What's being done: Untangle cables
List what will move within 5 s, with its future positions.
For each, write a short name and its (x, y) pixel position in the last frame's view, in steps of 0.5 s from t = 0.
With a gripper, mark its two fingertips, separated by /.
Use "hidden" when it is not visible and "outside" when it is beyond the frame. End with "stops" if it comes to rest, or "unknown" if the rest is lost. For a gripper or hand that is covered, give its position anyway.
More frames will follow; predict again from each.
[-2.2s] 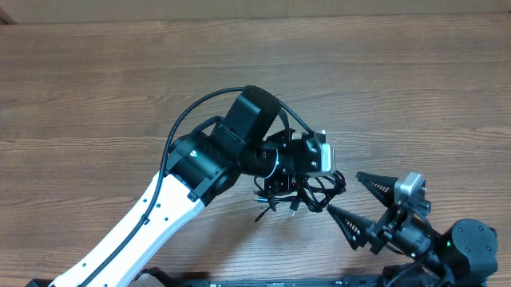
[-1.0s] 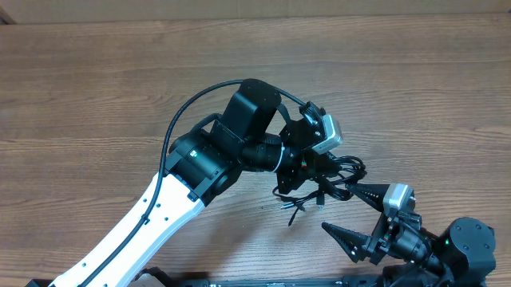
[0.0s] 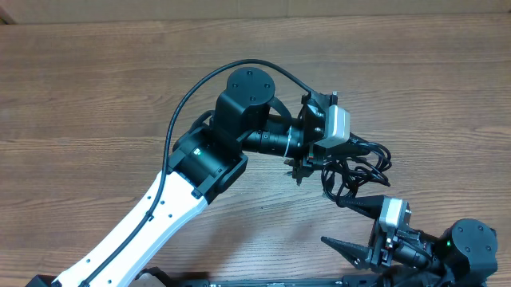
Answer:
tangled black cables: (353, 165) (346, 132) (328, 128) (351, 153) (349, 158) (342, 165) (343, 168) (348, 168) (350, 167) (367, 155) (368, 162)
robot's left gripper: (368, 149)/(368, 149) (349, 74)/(349, 74) (331, 88)/(331, 88) (362, 115)/(362, 115) (364, 132)/(364, 132) (370, 141)/(370, 141) (353, 129)/(353, 129) (364, 139)/(364, 139) (368, 137)/(368, 137) (379, 124)/(379, 125) (372, 125)/(372, 125)
robot's right gripper: (323, 235)/(334, 201) (323, 239)/(332, 205) (342, 186)/(371, 168) (374, 169)/(401, 174) (380, 166)/(403, 173) (378, 165)/(404, 172) (367, 171)/(395, 171) (373, 170)/(401, 173) (377, 169)/(402, 173) (375, 171)/(405, 174) (380, 171)/(411, 177)

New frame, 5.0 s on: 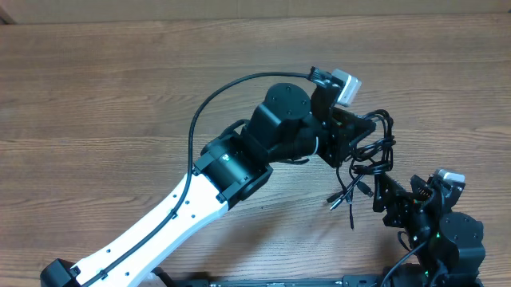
tangled black cables: (368, 162) (356, 155) (361, 161) (367, 175) (362, 182) (339, 173) (317, 164) (309, 166) (317, 172) (329, 163) (317, 163)
robot's left gripper: (372, 125)/(372, 125) (366, 122)/(367, 122) (370, 127)/(370, 127) (385, 153)/(385, 153) (389, 167)/(389, 167) (334, 134)/(334, 134) (327, 127)/(327, 127) (319, 137)/(320, 137) (333, 145)/(333, 146) (338, 135)/(338, 135) (323, 131)/(323, 131)
robot's right gripper: (380, 171)/(411, 177) (378, 171)/(412, 177) (378, 171)/(412, 177) (391, 163)/(427, 173) (417, 154)/(448, 182) (420, 157)/(444, 192) (378, 146)/(412, 164) (354, 161)/(390, 157) (341, 176)/(375, 158) (363, 175)/(407, 155) (362, 164)/(405, 143)

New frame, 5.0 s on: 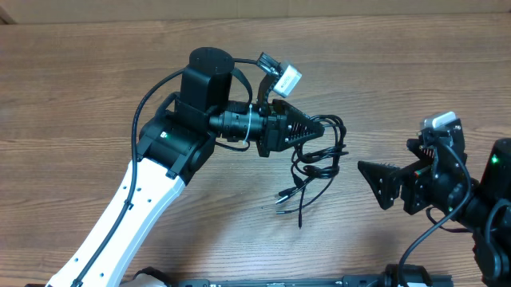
tangled black cables: (317, 163) (337, 157) (338, 148) (339, 143) (339, 138) (339, 132) (339, 128) (340, 117) (341, 104) (308, 93) (276, 82)
robot's left gripper: (323, 131)/(323, 131) (354, 134)/(354, 135) (360, 123)/(361, 123) (358, 120)/(358, 120) (360, 110)/(360, 110) (361, 95)/(361, 95) (370, 94)/(370, 94) (373, 76)/(373, 76) (343, 40)/(343, 41) (288, 4)/(288, 4) outside
robot's right gripper: (362, 164)/(405, 143) (361, 149)/(394, 158) (363, 147)/(390, 164) (359, 123)/(382, 139) (361, 131)/(386, 151) (360, 145)/(389, 159) (351, 141)/(376, 153) (325, 156)/(352, 158) (330, 153)/(362, 160) (342, 155)/(382, 165) (362, 160)/(407, 172)

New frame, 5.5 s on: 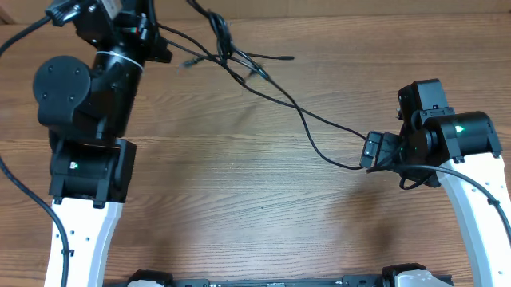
tangled black cables: (244, 72) (220, 66) (190, 80) (262, 124) (293, 134) (308, 133) (323, 133) (325, 128) (318, 133) (308, 141) (297, 148)
robot's left gripper: outside outside (148, 10)/(149, 10) (253, 47)/(253, 47) (332, 84)/(332, 85) (351, 97)/(351, 97) (359, 76)/(359, 76) (359, 73)/(359, 73) (301, 37)/(301, 37) (278, 39)/(278, 39) (306, 86)/(306, 86)
robot's right gripper: (367, 158)/(413, 172) (376, 157)/(422, 172) (340, 176)/(380, 175) (321, 186)/(343, 163) (318, 189)/(332, 158) (317, 185)/(330, 152) (315, 189)/(321, 151) (326, 131)/(329, 124) (330, 144)/(330, 144) (338, 157)/(360, 140) (326, 138)/(359, 112)

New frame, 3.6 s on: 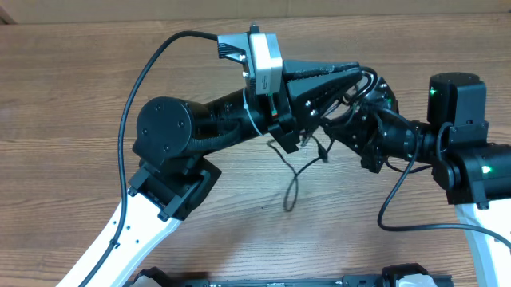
tangled black cables: (326, 128) (316, 135) (306, 142) (295, 150) (294, 158) (301, 152) (304, 149) (303, 152) (302, 156) (302, 155) (308, 164)
robot's left gripper: (359, 73)/(359, 73) (286, 35)/(286, 35) (281, 42)/(281, 42) (307, 98)/(307, 98) (315, 116)/(315, 116) (302, 83)/(308, 135) (294, 127)/(296, 178) (313, 134)/(314, 152) (311, 131)/(311, 131) (310, 128)/(310, 128) (311, 114)/(318, 151)
robot's right gripper: (327, 128)/(328, 127) (334, 148)/(334, 148) (333, 162)/(366, 137) (321, 149)/(347, 112) (316, 160)/(317, 151) (320, 151)/(320, 151) (321, 141)/(321, 141) (319, 144)/(319, 144) (327, 151)/(335, 145) (329, 145)/(341, 137) (323, 144)/(323, 144)

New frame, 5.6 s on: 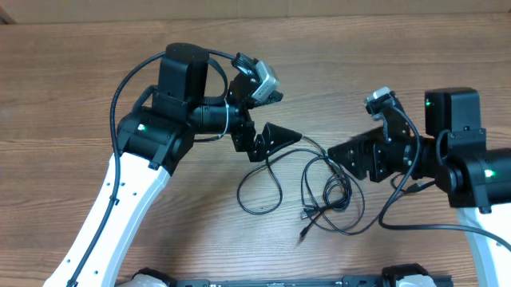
tangled black cables: (323, 193) (323, 193) (323, 193) (323, 193) (323, 193) (325, 188) (330, 177) (335, 166) (327, 154) (333, 155) (335, 155)
robot's left gripper: (282, 99)/(300, 136) (304, 139)/(324, 170) (320, 161)/(340, 188) (324, 170)/(344, 196) (322, 172)/(340, 199) (333, 176)/(346, 195) (337, 187)/(338, 189) (339, 145)/(339, 145) (325, 132)/(325, 133) (344, 142)/(344, 142) (322, 118)/(323, 118)
robot's right gripper: (332, 152)/(352, 142) (368, 139)/(410, 158) (432, 137)/(468, 169) (428, 135)/(463, 166) (427, 135)/(462, 166) (425, 133)/(460, 164) (425, 134)/(460, 164) (375, 147)/(396, 150) (350, 162)/(362, 155) (346, 154)/(350, 150) (346, 154)/(346, 154)

